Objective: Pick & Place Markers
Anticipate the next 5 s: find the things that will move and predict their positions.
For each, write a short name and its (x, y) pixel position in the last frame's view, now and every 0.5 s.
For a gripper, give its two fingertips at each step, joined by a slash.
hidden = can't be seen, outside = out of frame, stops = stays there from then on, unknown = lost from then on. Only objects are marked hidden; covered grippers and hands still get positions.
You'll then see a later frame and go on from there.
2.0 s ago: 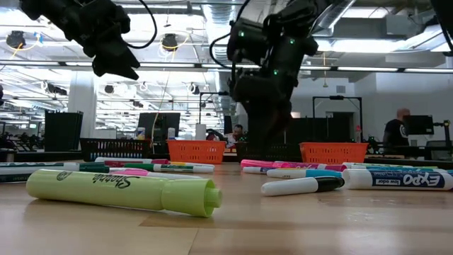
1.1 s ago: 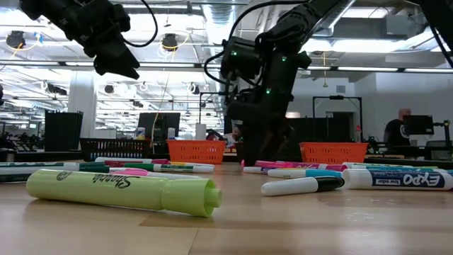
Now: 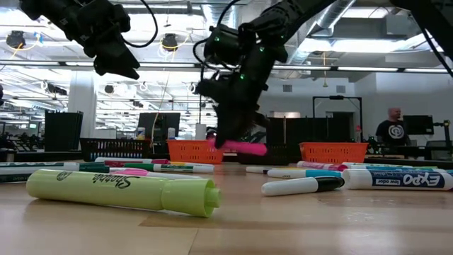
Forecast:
pink highlighter: (238, 146) (201, 88) (165, 30) (166, 13) (164, 15) (163, 15) (162, 16) (161, 18) (160, 20) (157, 30) (153, 41)
robot's left gripper: (138, 78)/(138, 68) (138, 77)/(137, 66) (155, 50)/(153, 33) (161, 36)/(160, 17) (164, 34)/(164, 12) (180, 44)/(182, 26) (176, 26)/(176, 12) (175, 26)/(175, 20) (173, 31)/(173, 26) (171, 39)/(171, 33) (165, 53)/(165, 48)
robot's right gripper: (217, 145)/(220, 146) (176, 84)/(177, 89) (156, 13)/(156, 17) outside/(158, 1) outside/(156, 1) outside/(156, 2) outside/(155, 3) outside/(155, 6) outside/(158, 8) (173, 7)/(171, 15) (187, 16)/(184, 23)

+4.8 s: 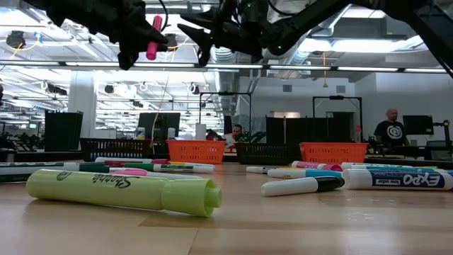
pink highlighter: (154, 38) (150, 46) (146, 54) (143, 65) (143, 84) (143, 104) (136, 116) (128, 126) (119, 137) (118, 150) (119, 155)
robot's left gripper: (166, 49)/(167, 44) (164, 54)/(164, 50) (157, 63)/(157, 58) (147, 81)/(148, 78) (139, 109)/(140, 107) (143, 120)/(145, 119) (121, 133)/(122, 133) (116, 146)/(116, 146) (117, 146)/(117, 147) (118, 143)/(117, 143) (132, 86)/(134, 86)
robot's right gripper: (182, 14)/(179, 22) (187, 23)/(184, 30) (192, 27)/(189, 33) (230, 21)/(228, 26) (278, 33)/(277, 39) (303, 39)/(302, 45) (305, 38)/(304, 43) (303, 33)/(303, 39) stops

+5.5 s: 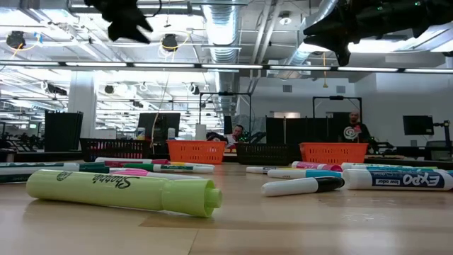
robot's left gripper: (150, 42)/(152, 31) (165, 21)/(167, 8) (143, 13)/outside (130, 23)/(127, 8) (130, 31)/(128, 17) (130, 33)/(128, 19) (130, 33)/(128, 19) (130, 33)/(128, 19) (130, 33)/(128, 19) (150, 21)/(146, 2) (172, 19)/(168, 0)
robot's right gripper: (303, 34)/(303, 41) (305, 29)/(304, 36) (305, 19)/(304, 27) (324, 58)/(324, 64) (351, 90)/(354, 101) (378, 124)/(383, 132) (369, 132)/(378, 139) (367, 133)/(374, 139) (337, 120)/(342, 133) (305, 111)/(309, 117) (314, 24)/(316, 41)

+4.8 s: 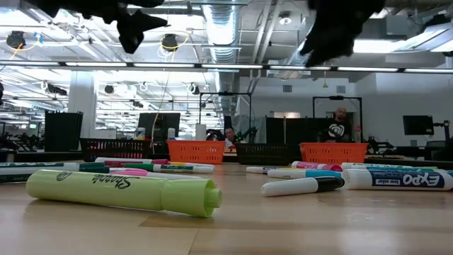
yellow Sharpie highlighter: (124, 193) (124, 193) (124, 193) (124, 193) (124, 193) (124, 193) (124, 193) (123, 193) (120, 193) (105, 194) (115, 192)
robot's left gripper: (167, 22)/(162, 4) (182, 10)/outside (190, 25)/(188, 3) (147, 39)/(139, 4) (101, 74)/(78, 30) (119, 86)/(94, 46) (123, 148)/(88, 124) (137, 157)/(104, 138) (118, 187)/(79, 175) (115, 227)/(85, 233) (119, 228)/(105, 232)
robot's right gripper: (301, 52)/(305, 64) (341, 5)/(336, 28) (365, 11)/(354, 35) (369, 16)/(358, 40) (368, 17)/(357, 41) (369, 18)/(358, 42) (368, 24)/(358, 47) stops

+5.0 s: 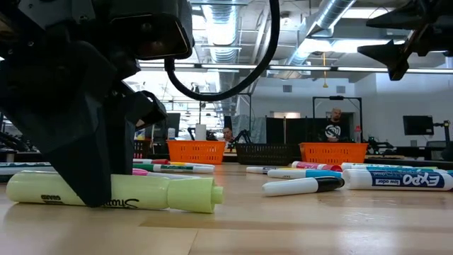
yellow Sharpie highlighter: (115, 192) (146, 140) (168, 10) (147, 10) (144, 54) (137, 86) (128, 115) (122, 135) hidden hidden hidden
robot's left gripper: (119, 228)/(105, 232) (156, 131)/(149, 126) (177, 10)/outside (164, 6)/outside (146, 60)/(147, 59) (137, 83)/(138, 83) (127, 122)/(128, 122) (121, 139)/(122, 140) (118, 141)/(119, 142) (118, 140)/(120, 142) (129, 112)/(132, 113)

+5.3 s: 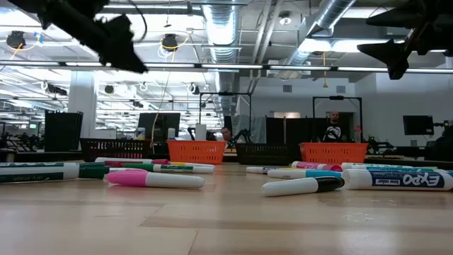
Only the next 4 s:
robot's left gripper: (143, 72)/(148, 71) (167, 44)/(170, 38) (191, 37)/(193, 32) (206, 44)/(208, 39) (210, 45)/(211, 37) (206, 36)/(206, 22) (179, 85)/(179, 70) (142, 113)/(140, 105) (120, 123)/(115, 117)

